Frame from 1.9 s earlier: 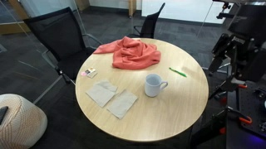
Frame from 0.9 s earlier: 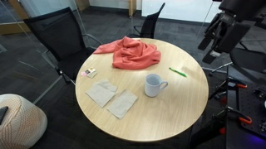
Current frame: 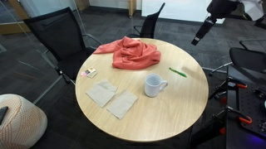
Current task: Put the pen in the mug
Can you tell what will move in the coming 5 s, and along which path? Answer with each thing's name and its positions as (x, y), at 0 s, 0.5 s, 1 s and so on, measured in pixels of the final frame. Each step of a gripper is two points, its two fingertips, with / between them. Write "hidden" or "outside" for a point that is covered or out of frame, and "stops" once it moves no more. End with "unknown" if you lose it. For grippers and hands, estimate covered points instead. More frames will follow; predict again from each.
gripper: (198, 36)/(193, 44) (191, 44)/(185, 50) (192, 48)/(185, 54) (191, 54)/(183, 60) (190, 55)/(182, 61) (188, 60)/(181, 66) (183, 63)/(177, 70) (180, 64)/(174, 71) (177, 65)/(172, 71) (175, 66)/(170, 72) (172, 68)/(170, 69)

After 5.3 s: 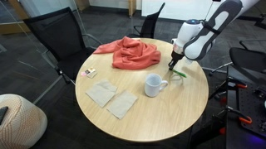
green pen: (177, 72) (177, 68) (179, 61) (183, 51) (186, 47) (187, 46) (184, 53) (180, 60) (175, 59) (170, 58) (170, 60)
gripper: (171, 68)/(171, 69) (171, 64)/(170, 65) (170, 58)/(169, 59) (173, 46)/(172, 46) (176, 39)/(175, 40) (175, 40)/(175, 41) (171, 50)/(171, 51) (168, 56)/(168, 57) (164, 56)/(165, 57) (161, 55)/(162, 56) (163, 57)/(165, 58)

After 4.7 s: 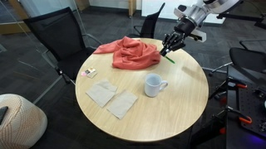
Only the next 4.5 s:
green pen: (168, 58) (170, 61) (168, 62) (162, 64) (156, 64) (155, 68) (155, 72) (156, 74) (154, 81) (153, 85)
gripper: (161, 55)/(162, 56) (164, 58)/(165, 59) (162, 59)/(164, 60) (159, 62)/(161, 63) (154, 59)/(156, 60) (152, 63)/(154, 64) (152, 69)/(154, 70) (153, 71)/(154, 72) (153, 73)/(157, 75) (150, 69)/(162, 76)

